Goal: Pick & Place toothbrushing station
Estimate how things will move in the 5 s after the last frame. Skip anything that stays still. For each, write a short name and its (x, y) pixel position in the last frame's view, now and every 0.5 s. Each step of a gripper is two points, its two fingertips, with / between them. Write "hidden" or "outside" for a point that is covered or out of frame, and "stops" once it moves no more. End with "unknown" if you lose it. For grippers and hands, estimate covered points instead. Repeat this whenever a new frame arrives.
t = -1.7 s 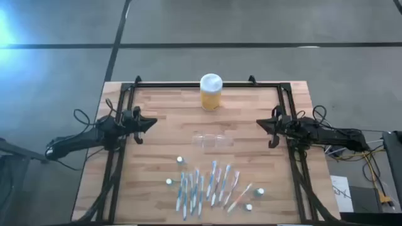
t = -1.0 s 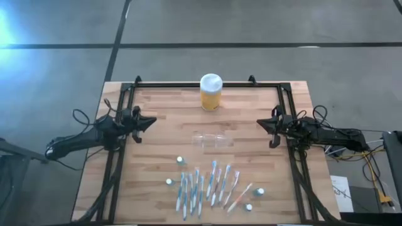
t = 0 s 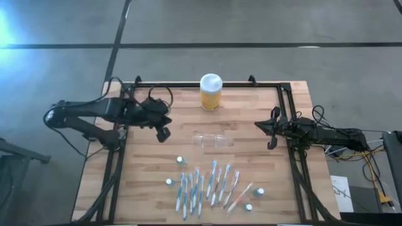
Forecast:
teal toothpaste tube with white cap: (181, 161) hidden hidden hidden hidden hidden hidden hidden (182, 148) (174, 145) (174, 147)
robot's left gripper: (171, 120)/(171, 120) (177, 139)/(180, 146) (179, 150)/(182, 161) (179, 152)/(182, 163) (179, 154)/(183, 164) (179, 153)/(183, 163) (180, 154)/(182, 161) (181, 156)/(182, 160) (178, 143)/(179, 147) (168, 141)/(168, 145) (168, 143)/(167, 147)

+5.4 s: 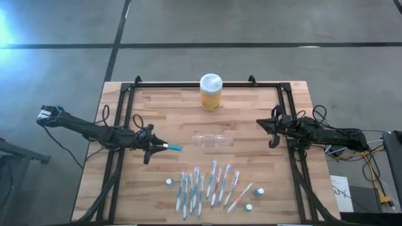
teal toothpaste tube with white cap: (173, 147) (173, 143) (177, 137) (195, 129) (210, 136) hidden hidden hidden hidden hidden hidden
robot's left gripper: (167, 144)/(167, 148) (167, 145)/(167, 148) (168, 128)/(168, 132) (191, 124)/(191, 129) (207, 133)/(207, 137) (208, 133)/(208, 137) (209, 133)/(209, 137) (209, 136)/(209, 140) (207, 137)/(207, 141) (208, 135)/(207, 143) (209, 131)/(208, 140)

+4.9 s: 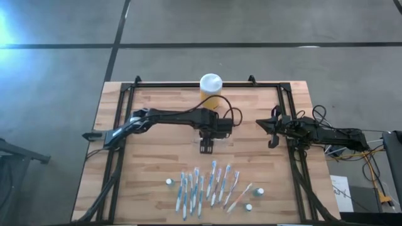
robot's left gripper: (208, 133)/(208, 141) (210, 125)/(209, 134) (188, 119)/(189, 127) (173, 123)/(173, 124) (169, 126)/(169, 126) (168, 128)/(168, 129) (168, 129)/(168, 130) (162, 131)/(162, 132) (161, 134)/(161, 135) (160, 130)/(160, 131) (170, 143)/(170, 143)

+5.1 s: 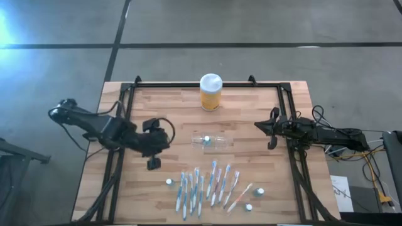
teal toothpaste tube with white cap: (170, 183) (170, 183) hidden hidden hidden hidden hidden hidden hidden hidden (166, 153)
robot's left gripper: (169, 146)/(169, 146) (174, 154)/(175, 156) (167, 165)/(169, 169) (165, 172)/(168, 179) (168, 174)/(171, 184) (169, 177)/(173, 186) (170, 177)/(173, 187) (169, 178)/(172, 187) (170, 180)/(171, 185) (171, 179)/(171, 184) (167, 157)/(167, 162)

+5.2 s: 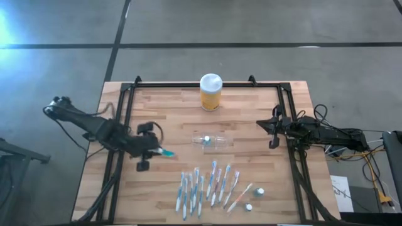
teal toothpaste tube with white cap: (166, 153) (157, 147) (153, 145) (154, 140) (155, 137) (174, 143) (203, 141) hidden hidden hidden hidden
robot's left gripper: (161, 148)/(160, 153) (151, 143)/(151, 147) (149, 143)/(148, 146) (149, 139)/(150, 142) (152, 137)/(153, 140) (170, 139)/(170, 143) (200, 135)/(200, 140) (207, 139)/(207, 144) (207, 136)/(207, 140) stops

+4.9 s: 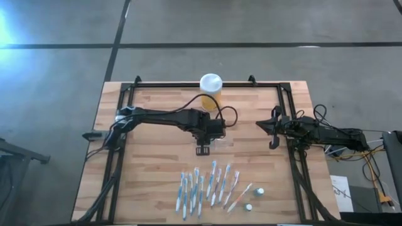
clear plastic toothbrush holder: (212, 141) (210, 141) (208, 141) (207, 141) (207, 141) (207, 141) (207, 141) (206, 141) stops
robot's left gripper: (206, 135)/(206, 139) (204, 137)/(204, 141) (204, 137)/(204, 143) (204, 137)/(204, 143) (209, 134)/(209, 139) (216, 131)/(215, 136) (213, 132)/(213, 132) (212, 132)/(212, 132) (213, 132)/(213, 132) (212, 132)/(212, 132) (209, 134)/(209, 134)

